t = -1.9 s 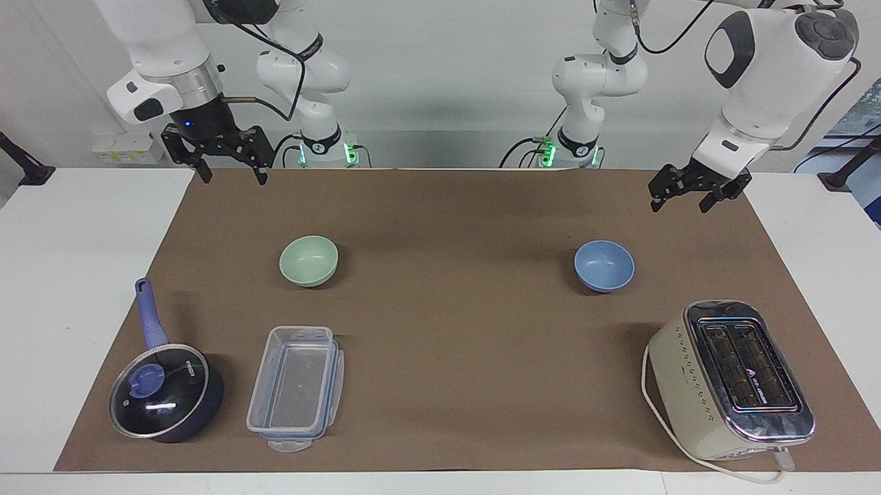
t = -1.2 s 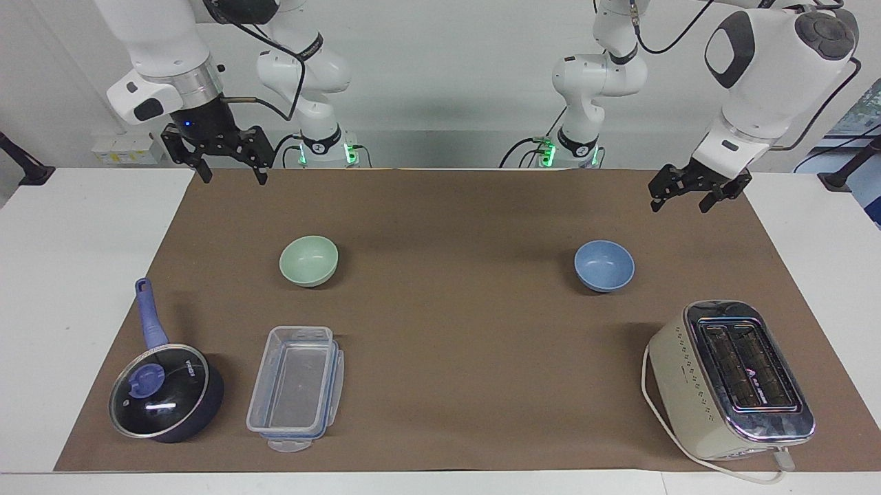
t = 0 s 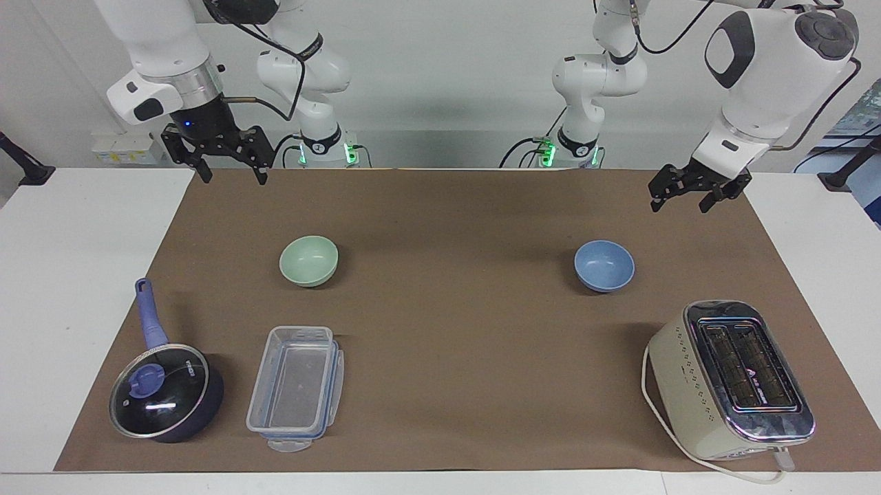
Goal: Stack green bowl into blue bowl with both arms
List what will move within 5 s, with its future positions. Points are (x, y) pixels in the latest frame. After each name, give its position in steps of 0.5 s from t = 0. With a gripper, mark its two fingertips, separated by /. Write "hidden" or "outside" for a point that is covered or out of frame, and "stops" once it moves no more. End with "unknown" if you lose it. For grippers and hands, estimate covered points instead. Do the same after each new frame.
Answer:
blue bowl: (604, 265) (604, 265) (604, 265) (604, 265) (604, 265) (604, 265) (604, 265) (604, 265) (604, 265) (602, 266) (583, 264)
robot's left gripper: (658, 208)/(703, 208) (658, 208)/(703, 208) (658, 208)/(703, 208) (658, 208)/(703, 208) (658, 208)/(703, 208) (658, 208)/(703, 208) (658, 208)/(703, 208) (663, 222)/(704, 219) (621, 252)/(658, 251) (600, 259)/(633, 259) (613, 265)/(616, 265)

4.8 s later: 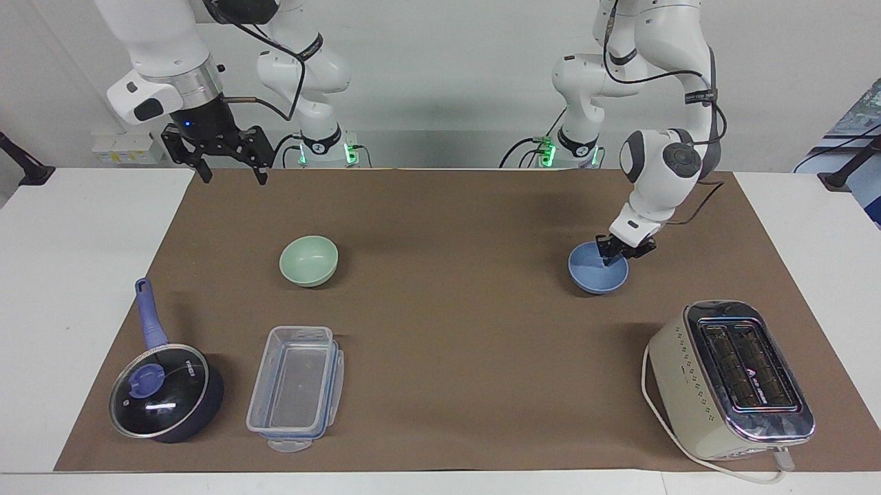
blue bowl: (597, 267) (558, 258) (515, 247) (474, 239) (465, 241) stops
robot's left gripper: (606, 263)/(621, 263) (605, 262)/(607, 262) (538, 250)/(541, 250) (488, 238)/(490, 238) (483, 245)/(509, 247) (546, 263)/(583, 261) (624, 254)/(664, 255) (655, 219)/(701, 219) (657, 212)/(703, 213) (662, 195)/(709, 196) (662, 195)/(709, 196)
robot's right gripper: (210, 179)/(261, 181) (210, 179)/(261, 181) (210, 179)/(261, 181) (210, 179)/(261, 181) (210, 179)/(261, 181) (209, 179)/(261, 181) (211, 188)/(261, 191) (235, 222)/(280, 224) (265, 255)/(303, 257) (276, 268)/(304, 269) (289, 270)/(292, 270)

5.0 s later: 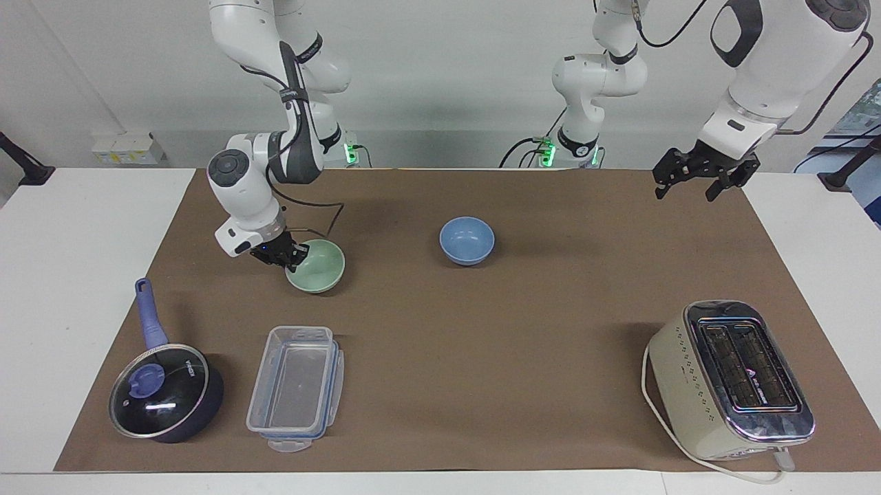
green bowl: (315, 265) (317, 267) (361, 245) (429, 223) (463, 220) (466, 233) stops
robot's right gripper: (289, 270)/(292, 270) (290, 268)/(293, 268) (334, 251)/(336, 251) (415, 224)/(417, 224) (438, 228)/(441, 228) (440, 241)/(442, 241) (437, 244)/(453, 240) (406, 227)/(443, 218) (302, 219)/(346, 219) (248, 179)/(297, 185) (236, 172)/(286, 179)

